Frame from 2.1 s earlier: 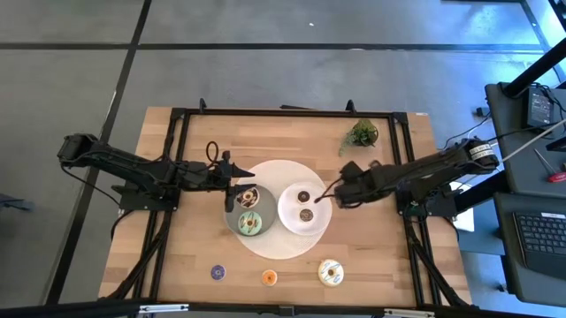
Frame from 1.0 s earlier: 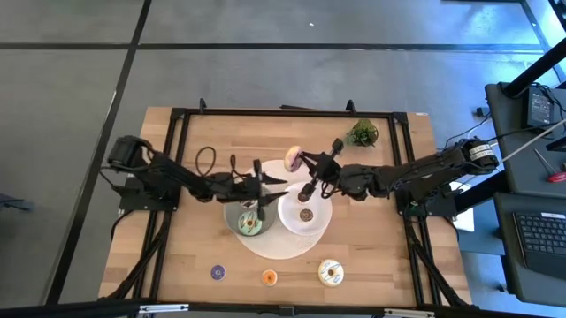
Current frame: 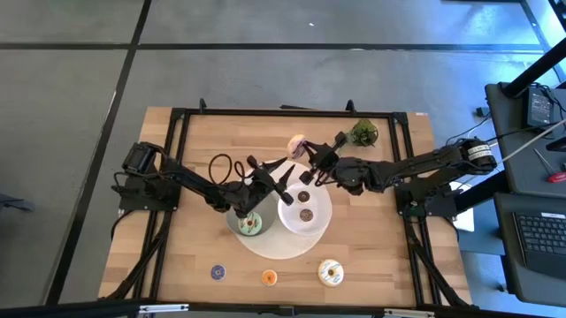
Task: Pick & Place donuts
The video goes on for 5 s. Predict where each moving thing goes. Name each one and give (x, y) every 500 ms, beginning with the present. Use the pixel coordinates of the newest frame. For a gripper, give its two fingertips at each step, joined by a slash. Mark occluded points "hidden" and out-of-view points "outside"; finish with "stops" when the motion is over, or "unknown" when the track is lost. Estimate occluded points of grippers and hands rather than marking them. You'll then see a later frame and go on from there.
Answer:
pink striped donut: (297, 147) (290, 149) (290, 150) (288, 157) (286, 169) (281, 181) (274, 193) (268, 205) (265, 211) stops
robot's left gripper: (288, 158)/(294, 164) (279, 151)/(286, 157) (282, 153)/(286, 157) (282, 155)/(282, 156) (265, 164)/(265, 164) (294, 204)/(294, 204) (278, 210)/(278, 210) (262, 206)/(262, 206) stops
robot's right gripper: (302, 142)/(303, 141) (296, 149)/(297, 148) (295, 150)/(296, 149) (293, 152)/(296, 149) (307, 165)/(312, 155) (313, 166)/(317, 157) (324, 169)/(329, 160) stops

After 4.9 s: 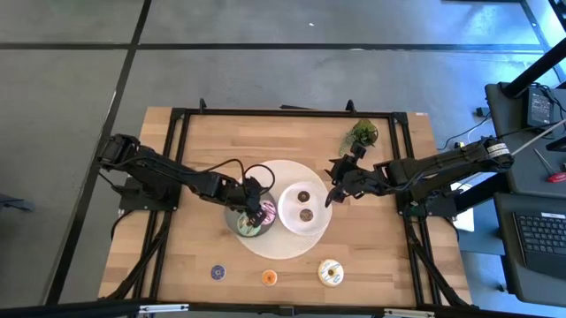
robot's left gripper: (258, 206)/(262, 210) (255, 196)/(259, 201) (247, 220)/(248, 227) (254, 246)/(253, 255) (269, 262)/(267, 271) (272, 269)/(269, 278) (271, 268)/(268, 277) (271, 272)/(269, 281) stops

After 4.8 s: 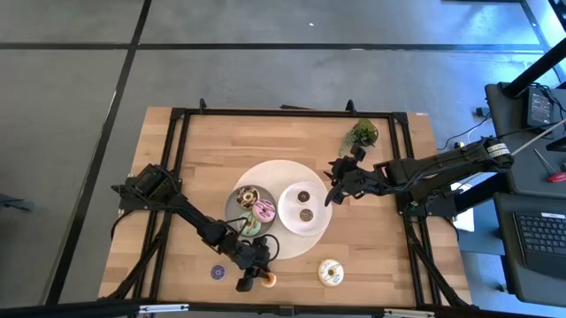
small orange donut: (268, 280) (273, 275) (283, 201) (289, 169) (289, 168) (288, 169) (287, 170) (287, 168) (296, 180) (306, 193) (316, 205)
robot's left gripper: (270, 274)/(269, 277) (274, 271)/(274, 272) (292, 198)/(292, 198) (286, 167)/(286, 167) (284, 166)/(285, 166) (284, 167)/(284, 167) (284, 167)/(285, 168) (278, 167)/(283, 174) stops
robot's right gripper: (325, 172)/(329, 164) (322, 175)/(327, 166) (318, 164)/(324, 156) (304, 178)/(308, 168) (290, 175)/(294, 166) (290, 174)/(293, 169) (291, 172)/(292, 172) (293, 170)/(293, 170) (316, 196)/(316, 196) (323, 202)/(323, 202) (322, 203)/(322, 203)

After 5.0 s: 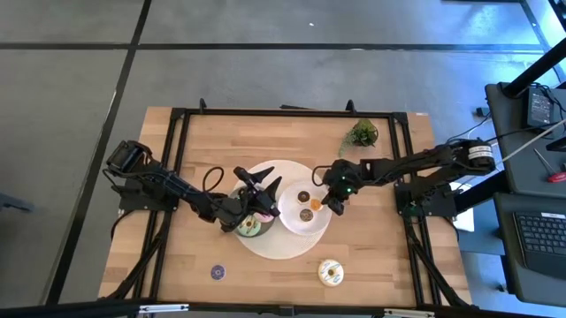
robot's left gripper: (274, 168)/(281, 176) (275, 168)/(281, 176) (275, 168)/(281, 176) (275, 168)/(281, 176) (272, 167)/(279, 176) (277, 212)/(281, 224) (256, 259)/(255, 268) (228, 253)/(231, 262) (219, 257)/(221, 268) (216, 261)/(218, 272) (217, 262)/(219, 273)
robot's right gripper: (322, 203)/(322, 203) (322, 203)/(322, 203) (322, 206)/(324, 201) (323, 205)/(325, 201) (324, 195)/(326, 190) (323, 177)/(326, 172) (323, 178)/(326, 172) (322, 177)/(324, 171) (320, 170)/(323, 165) stops

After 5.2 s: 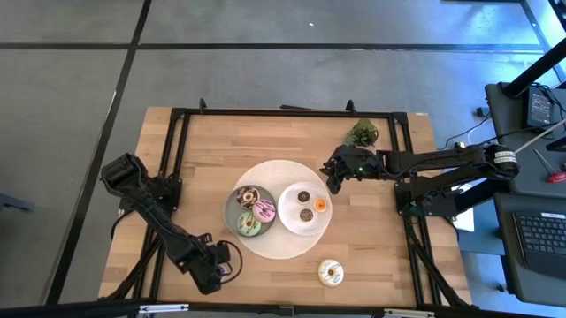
small purple donut: (218, 272) (219, 271) (234, 240) (255, 183) (263, 175) (265, 180) (267, 182) (267, 182) (276, 184) (289, 199) (293, 210)
robot's left gripper: (217, 263)/(219, 273) (217, 268)/(218, 272) (252, 235)/(252, 237) (256, 174)/(257, 176) (261, 171)/(263, 172) (262, 175)/(263, 176) (266, 177)/(267, 178) (265, 177)/(267, 179) (255, 182)/(262, 190) (259, 188)/(265, 196) (262, 188)/(268, 196)
robot's right gripper: (320, 170)/(323, 165) (320, 170)/(323, 165) (312, 169)/(314, 163) (290, 180)/(293, 172) (273, 187)/(275, 179) (269, 184)/(272, 176) (269, 183)/(271, 179) (270, 182)/(270, 180) (275, 182)/(275, 180) (300, 201)/(300, 200) (295, 214)/(295, 212)

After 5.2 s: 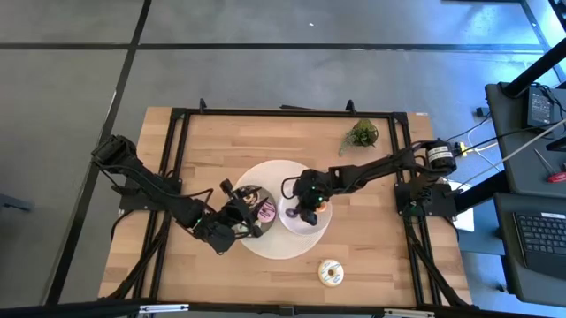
robot's right gripper: (294, 214)/(295, 213) (293, 212)/(293, 211) (293, 211)/(293, 210) (293, 211)/(293, 210) (293, 213)/(293, 212) (293, 211)/(293, 210) (292, 213)/(293, 212) (291, 215)/(292, 209) (295, 212)/(297, 206) (300, 214)/(301, 208) (321, 229)/(322, 221)

